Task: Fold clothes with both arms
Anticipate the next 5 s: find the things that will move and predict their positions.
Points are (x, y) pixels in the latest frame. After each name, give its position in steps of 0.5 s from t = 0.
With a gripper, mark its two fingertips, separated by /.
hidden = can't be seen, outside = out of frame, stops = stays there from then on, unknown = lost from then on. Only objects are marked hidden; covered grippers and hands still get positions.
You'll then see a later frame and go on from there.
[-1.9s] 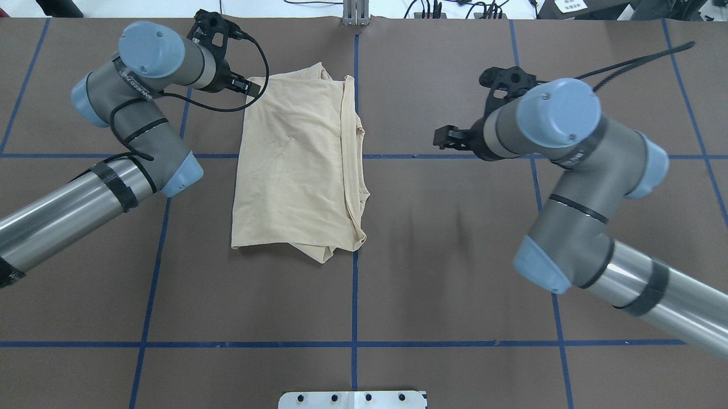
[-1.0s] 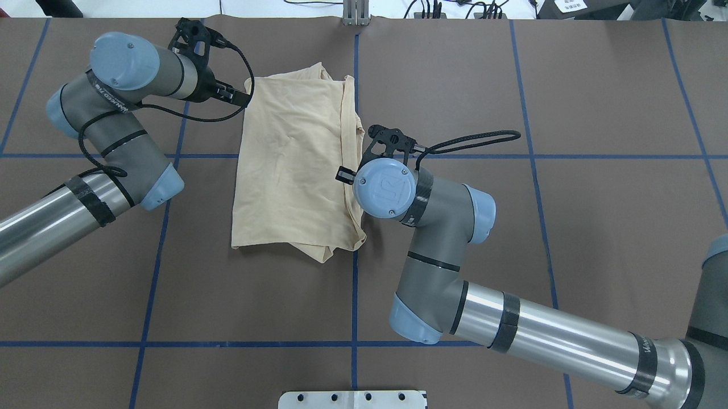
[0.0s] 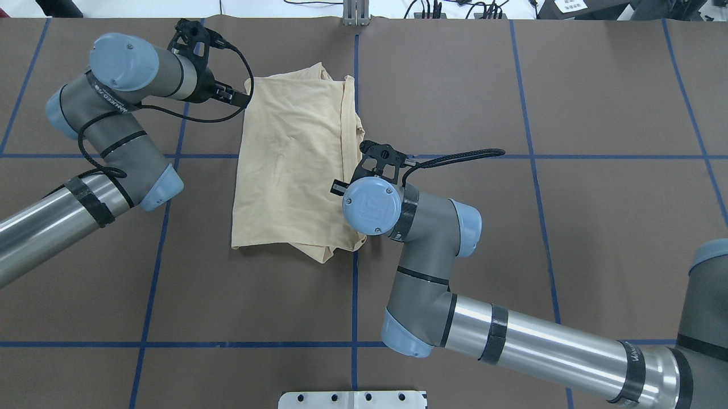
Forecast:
cream shirt: (299, 164) (303, 165) (311, 168) (341, 189) (345, 194) stops
robot's right gripper: (356, 194)/(368, 199) (361, 198)/(362, 199) (377, 199)/(378, 199) (411, 222)/(412, 223) (410, 232)/(413, 232) (391, 223)/(427, 229) (391, 239)/(432, 239) (399, 244)/(438, 240) (440, 227)/(478, 219) (448, 212)/(489, 206) (401, 170)/(442, 167)

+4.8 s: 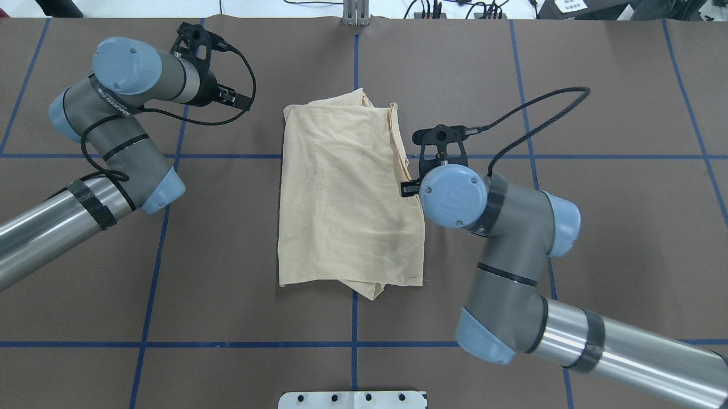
robot's left gripper: (215, 89)/(249, 103) (215, 89)/(250, 104) (215, 90)/(250, 104) (217, 92)/(251, 106) (220, 92)/(254, 105) (234, 134)/(269, 139) (250, 230)/(290, 232) (269, 265)/(296, 265) (276, 269)/(300, 267) (284, 280)/(303, 277) (299, 281)/(300, 280)
robot's right gripper: (416, 186)/(459, 182) (399, 165)/(439, 163) (400, 167)/(438, 164) (422, 161)/(460, 157) (434, 149)/(475, 144) (435, 156)/(480, 160) (444, 190)/(487, 198) (448, 195)/(490, 203) (448, 196)/(490, 204) (447, 196)/(489, 204) (443, 200)/(485, 208)

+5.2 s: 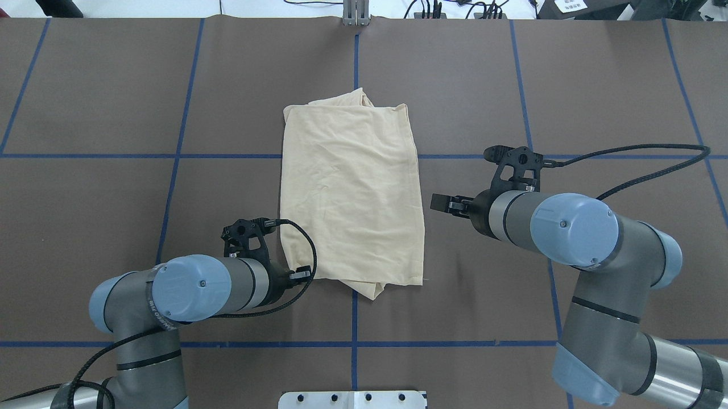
cream shirt: (350, 194) (350, 194) (350, 194) (350, 194) (350, 194) (350, 194) (350, 194) (350, 194) (350, 194) (354, 203) (362, 236)
robot's left gripper: (300, 279)/(301, 279) (299, 276)/(300, 275) (299, 276)/(300, 275) (299, 275)/(300, 275) (299, 275)/(300, 275) (299, 275)/(300, 275) (298, 275)/(299, 275) (299, 276)/(300, 275) (300, 276)/(301, 275) (304, 275)/(305, 275) (308, 292)/(310, 291)
robot's right gripper: (437, 203)/(479, 211) (405, 218)/(446, 236) (385, 254)/(417, 275) (378, 261)/(407, 281) (379, 263)/(404, 280) (374, 262)/(396, 278) (373, 260)/(392, 274) (379, 262)/(381, 264) (380, 257)/(382, 258) (383, 252)/(385, 254) (394, 292)/(397, 294)

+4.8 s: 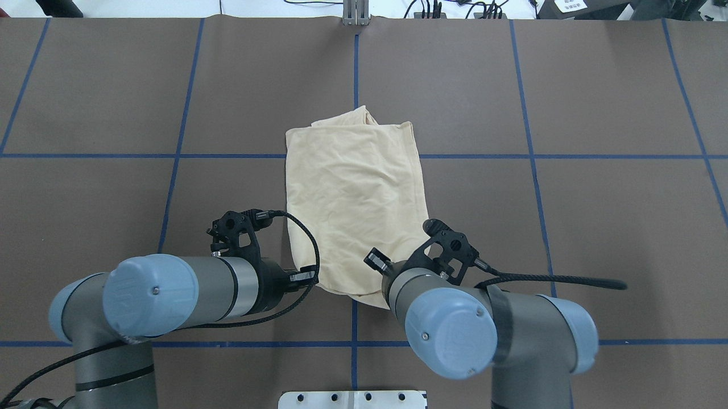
cream shirt: (356, 209) (366, 251) (364, 233) (363, 226) (362, 218) (364, 210) (365, 208) stops
robot's left gripper: (310, 279)/(311, 279) (301, 309)/(302, 308) (304, 262)/(305, 262) (306, 196)/(307, 196) (308, 174)/(309, 174) (304, 175)/(306, 175) (295, 166)/(312, 167) (265, 158)/(305, 164) (262, 156)/(302, 163) stops
robot's right gripper: (388, 267)/(390, 269) (400, 302)/(402, 303) (398, 246)/(401, 248) (390, 194)/(392, 195) (386, 172)/(388, 173) (389, 159)/(391, 160) (372, 143)/(397, 154) (352, 173)/(392, 188) (362, 181)/(401, 192) (386, 143)/(425, 150) (388, 116)/(426, 122)

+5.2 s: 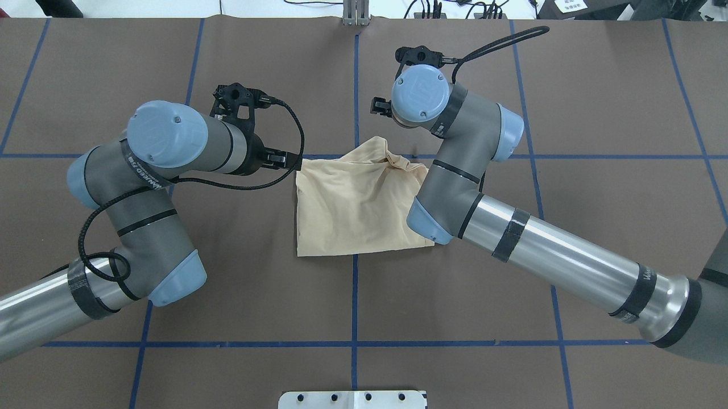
robot's left gripper: (255, 158)/(295, 164) (198, 165)/(239, 175) (48, 131)/(92, 156) outside outside outside outside outside outside stops
robot's right gripper: (387, 113)/(426, 119) (455, 115)/(498, 118) (640, 137)/(688, 129) outside outside outside outside outside outside outside outside

